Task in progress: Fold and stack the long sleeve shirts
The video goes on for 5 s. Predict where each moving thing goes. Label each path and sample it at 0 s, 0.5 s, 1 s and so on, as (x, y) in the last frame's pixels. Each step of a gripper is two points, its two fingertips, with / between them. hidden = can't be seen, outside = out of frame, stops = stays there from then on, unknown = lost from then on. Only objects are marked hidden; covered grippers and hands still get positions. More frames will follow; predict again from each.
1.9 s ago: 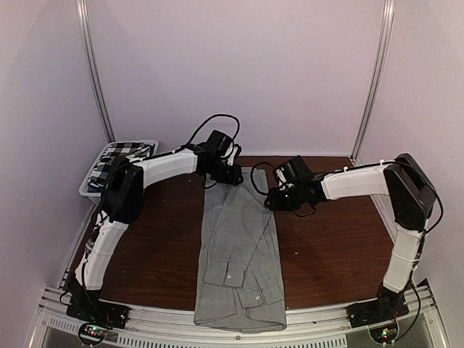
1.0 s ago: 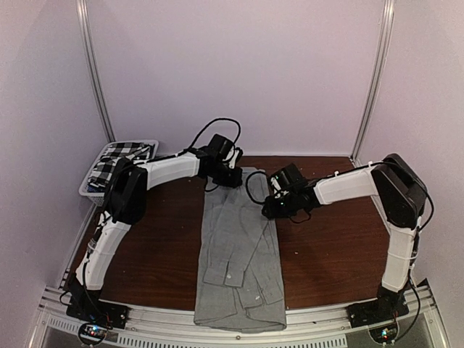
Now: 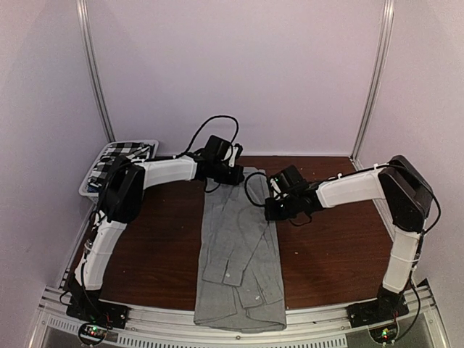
robot's left gripper: (243, 179)/(243, 179) (238, 173)/(242, 174) (231, 176)/(236, 176) (213, 180)/(218, 180) (209, 177)/(213, 177) (209, 184)/(213, 184) (198, 200)/(203, 199) (208, 241)/(215, 241) (207, 258)/(216, 260) (205, 265)/(213, 267) (210, 268)/(210, 268)
robot's right gripper: (266, 214)/(266, 214) (267, 214)/(268, 214) (263, 203)/(272, 203) (232, 183)/(236, 184) (240, 186)/(243, 187) (239, 180)/(243, 182) (245, 178)/(256, 182) (263, 200)/(276, 203) (267, 217)/(280, 218) (265, 225)/(279, 226) (265, 229)/(279, 229)

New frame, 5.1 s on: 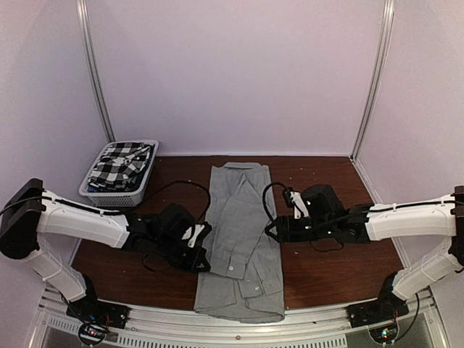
robot's left gripper: (209, 269)/(209, 269) (205, 282)/(205, 282) (200, 289)/(200, 289) (192, 282)/(200, 284) (188, 287)/(198, 288) (194, 291)/(200, 291) (201, 290)/(201, 290) (201, 288)/(202, 288) (194, 290)/(203, 289) (199, 288)/(201, 288) (203, 282)/(203, 282)
robot's right gripper: (265, 232)/(279, 232) (264, 242)/(278, 240) (266, 254)/(281, 253) (275, 268)/(288, 268) (278, 289)/(287, 289) (275, 292)/(283, 293) (275, 289)/(276, 289) (272, 285)/(272, 285) (273, 285)/(273, 285) (272, 285)/(272, 285) (275, 276)/(275, 276)

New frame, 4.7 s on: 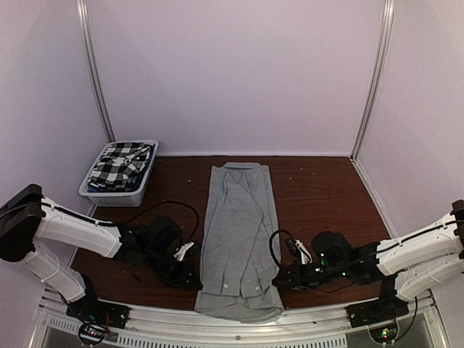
grey long sleeve shirt: (241, 248) (241, 238) (241, 211) (243, 207) (243, 201) stops
robot's left gripper: (201, 288)/(201, 288) (203, 268)/(203, 268) (210, 225)/(210, 225) (212, 220)/(212, 220) (209, 217)/(212, 212) (200, 206)/(210, 197) (213, 227)/(214, 226) (229, 205)/(232, 203) (221, 191)/(225, 189) (212, 187)/(216, 186) (221, 201)/(225, 200)
robot's right gripper: (273, 284)/(273, 284) (273, 258)/(273, 258) (272, 218)/(272, 218) (273, 212)/(273, 212) (272, 196)/(277, 200) (272, 183)/(283, 189) (260, 211)/(264, 211) (264, 211)/(268, 211) (249, 202)/(255, 201) (246, 206)/(253, 204) (249, 211)/(258, 210)

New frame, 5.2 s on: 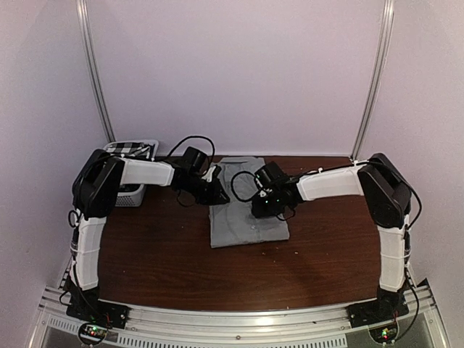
robot's left gripper: (226, 202)/(229, 201) (226, 203)/(229, 202) (221, 191)/(225, 190) (221, 184)/(224, 183) (212, 210)/(216, 209) (209, 243)/(212, 243) (206, 248)/(211, 247) (209, 250)/(215, 249) (211, 250)/(216, 249) stops
robot's right gripper: (253, 211)/(262, 211) (267, 198)/(273, 199) (268, 200)/(274, 201) (273, 199)/(279, 200) (273, 223)/(280, 223) (281, 241)/(288, 240) (285, 239)/(293, 239) (285, 239)/(292, 239) (284, 237)/(291, 238) (282, 238)/(289, 238) (284, 239)/(284, 239)

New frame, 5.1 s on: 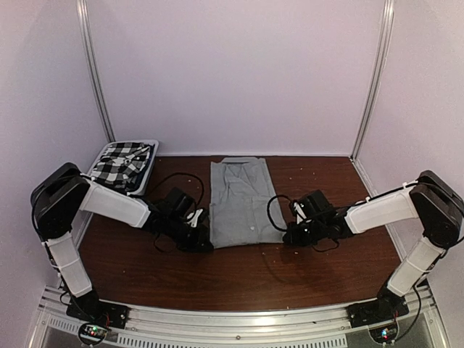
grey long sleeve shirt: (244, 204) (244, 213) (244, 217) (242, 193) (244, 207) (246, 226) (248, 243) (249, 231) (249, 219) (246, 216) (242, 216)
robot's left gripper: (213, 249)/(213, 249) (207, 263)/(207, 263) (206, 249)/(206, 249) (210, 175)/(210, 175) (215, 189)/(215, 189) (212, 230)/(212, 230) (210, 227)/(210, 227) (224, 192)/(224, 192) (218, 193)/(218, 193) (204, 196)/(204, 196) (193, 198)/(201, 196)
robot's right gripper: (283, 240)/(283, 240) (286, 253)/(286, 253) (286, 240)/(286, 240) (271, 169)/(271, 169) (268, 183)/(268, 183) (275, 228)/(275, 228) (282, 218)/(282, 218) (281, 189)/(281, 189) (281, 198)/(281, 198) (278, 189)/(284, 190) (251, 207)/(262, 206)

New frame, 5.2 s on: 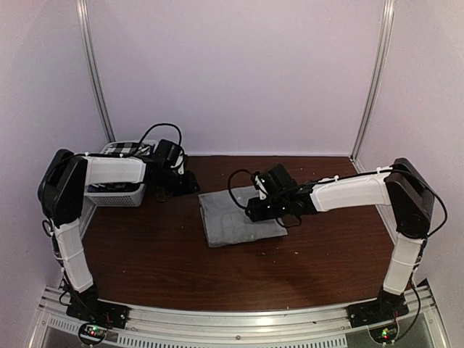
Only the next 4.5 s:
grey long sleeve shirt: (240, 216) (242, 221) (242, 224) (241, 224) (240, 225) (239, 226) (239, 226) (239, 226) (238, 226) (245, 222)
robot's left gripper: (190, 192)/(200, 190) (221, 221)/(229, 220) (214, 237)/(221, 236) (225, 240)/(232, 240) (212, 252)/(219, 251) (192, 221)/(201, 220) (190, 211)/(198, 209) stops
robot's right gripper: (246, 212)/(257, 211) (241, 232)/(252, 230) (247, 219)/(258, 217) (270, 248)/(278, 246) (271, 237)/(282, 235) (266, 221)/(283, 220) (265, 221)/(283, 221) (263, 224)/(277, 224) (264, 224)/(269, 224) (271, 219)/(272, 219)

